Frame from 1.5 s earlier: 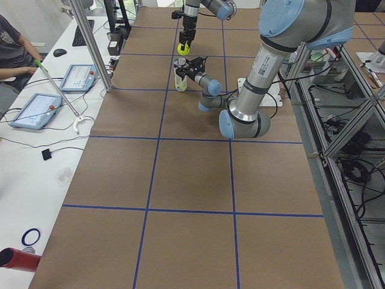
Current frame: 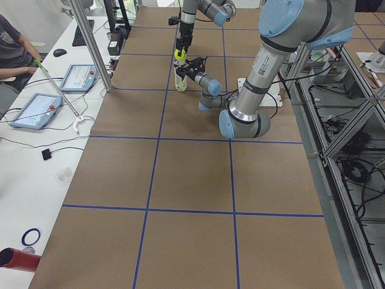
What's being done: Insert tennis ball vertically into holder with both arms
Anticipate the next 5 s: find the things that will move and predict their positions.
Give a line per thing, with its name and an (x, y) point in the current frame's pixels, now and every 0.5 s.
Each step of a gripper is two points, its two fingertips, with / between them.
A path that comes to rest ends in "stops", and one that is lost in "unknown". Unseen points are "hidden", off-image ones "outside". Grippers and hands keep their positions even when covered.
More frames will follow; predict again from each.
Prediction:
yellow tennis ball: (180, 55) (180, 62) (180, 69) (180, 77) stops
robot's left gripper: (175, 65)/(185, 60) (175, 65)/(185, 61) (175, 65)/(185, 61) (176, 66)/(187, 61) (176, 74)/(187, 68) (160, 88)/(170, 80) (144, 100)/(153, 92) (131, 119)/(139, 111) (126, 142)/(132, 132) (131, 163)/(135, 149) (132, 176)/(132, 158)
robot's right gripper: (179, 56)/(184, 54) (178, 56)/(185, 53) (178, 55)/(185, 52) (176, 51)/(183, 48) (173, 47)/(179, 43) (170, 41)/(175, 36) (169, 37)/(174, 31) (169, 35)/(172, 28) (170, 30)/(173, 23) (175, 21)/(176, 15) (181, 14)/(182, 8)

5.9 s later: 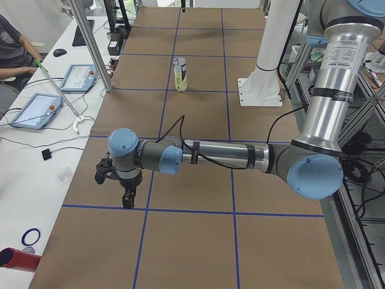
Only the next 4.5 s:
robot's left gripper: (132, 205)/(137, 184) (150, 209)/(153, 187) (171, 206)/(171, 184) (175, 206)/(174, 184) (173, 205)/(174, 183) (172, 214)/(174, 192) stops

